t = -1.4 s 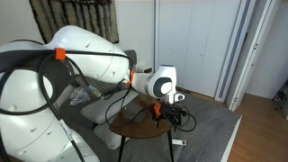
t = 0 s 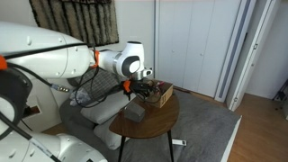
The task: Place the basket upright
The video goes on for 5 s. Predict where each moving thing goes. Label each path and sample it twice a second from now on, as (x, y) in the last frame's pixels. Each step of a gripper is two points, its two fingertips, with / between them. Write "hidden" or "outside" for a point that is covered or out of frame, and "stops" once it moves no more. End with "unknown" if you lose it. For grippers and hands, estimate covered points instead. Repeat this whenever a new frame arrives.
gray mesh basket: (135, 112) (135, 112) (135, 112) (137, 112) (139, 112) (143, 114) stops
gripper: (145, 101)/(131, 100) (138, 100)/(126, 99) (136, 104)/(124, 103) (137, 107)/(128, 106) (136, 106)/(133, 105) (137, 104)/(137, 104) (139, 101)/(137, 101) (141, 102)/(133, 100) (144, 102)/(132, 101) stops

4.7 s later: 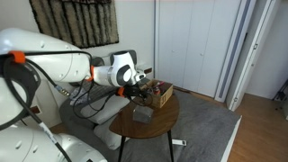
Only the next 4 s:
gray mesh basket: (143, 114) (143, 114) (143, 114) (142, 114) (140, 111) stops
gripper: (144, 102)/(132, 101) (145, 101)/(133, 102) (145, 105)/(135, 107) (145, 107)/(141, 108) (146, 106)/(145, 106) (145, 109)/(145, 109) (145, 112)/(140, 111) (148, 105)/(137, 103) (148, 95)/(134, 94)

